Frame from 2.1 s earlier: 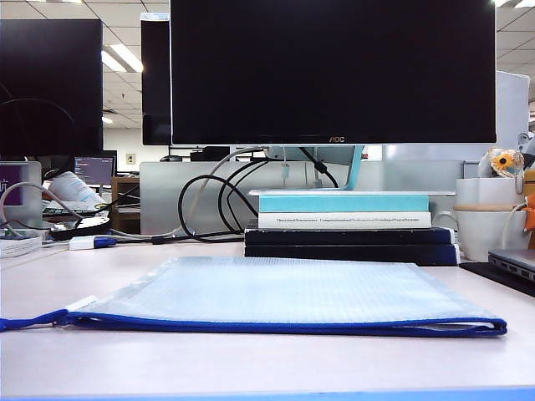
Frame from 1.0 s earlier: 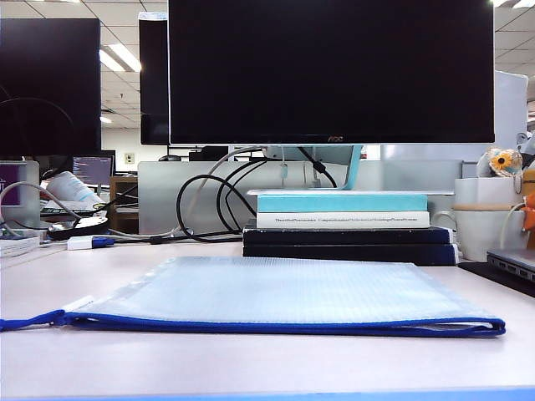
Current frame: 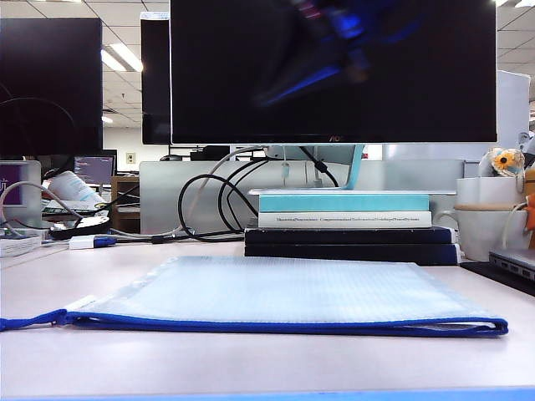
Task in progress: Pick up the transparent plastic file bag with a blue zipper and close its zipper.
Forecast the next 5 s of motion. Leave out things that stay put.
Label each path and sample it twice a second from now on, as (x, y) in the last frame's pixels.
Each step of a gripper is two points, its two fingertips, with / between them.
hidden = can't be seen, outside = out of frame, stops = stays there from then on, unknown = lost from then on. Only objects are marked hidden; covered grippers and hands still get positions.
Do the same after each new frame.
transparent file bag with blue zipper: (288, 297) (288, 297) (288, 297) (288, 297) (288, 297) (290, 297) (293, 290) (299, 257) (306, 172) (292, 145) (280, 144)
robot's left gripper: outside outside (8, 57)/(10, 57) (11, 59)/(13, 58) (10, 60)/(12, 60) (9, 61)/(11, 61) outside/(3, 62) (8, 50)/(40, 46) (73, 9)/outside (165, 37)/(149, 8) outside
robot's right gripper: (271, 94)/(272, 94) (128, 142)/(142, 148) (37, 226)/(59, 229) (0, 278)/(24, 274) (5, 316)/(28, 309) (33, 315)/(33, 315) (58, 223)/(59, 223) (115, 75)/(116, 76) outside outside outside

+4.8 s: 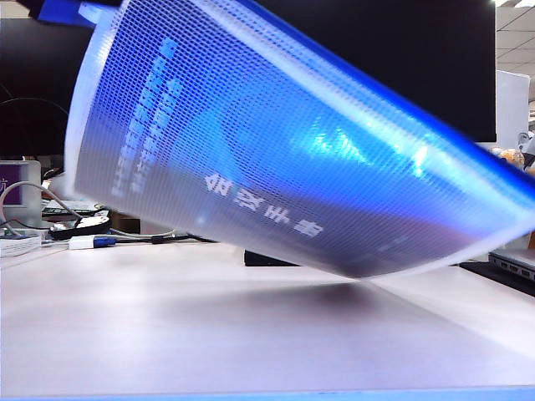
transparent file bag with blue zipper: (280, 144) (280, 144) (287, 143) (267, 185) (246, 227) (232, 273) (226, 307) stops
robot's left gripper: (176, 32)/(162, 3) outside outside outside (188, 6)/(188, 5) (162, 50)/(179, 43) (127, 38)/(132, 37) (26, 41)/(27, 41) outside outside outside
robot's right gripper: outside outside outside (476, 144)/(477, 144) outside (418, 183)/(441, 199) (386, 60)/(403, 71) outside outside outside outside

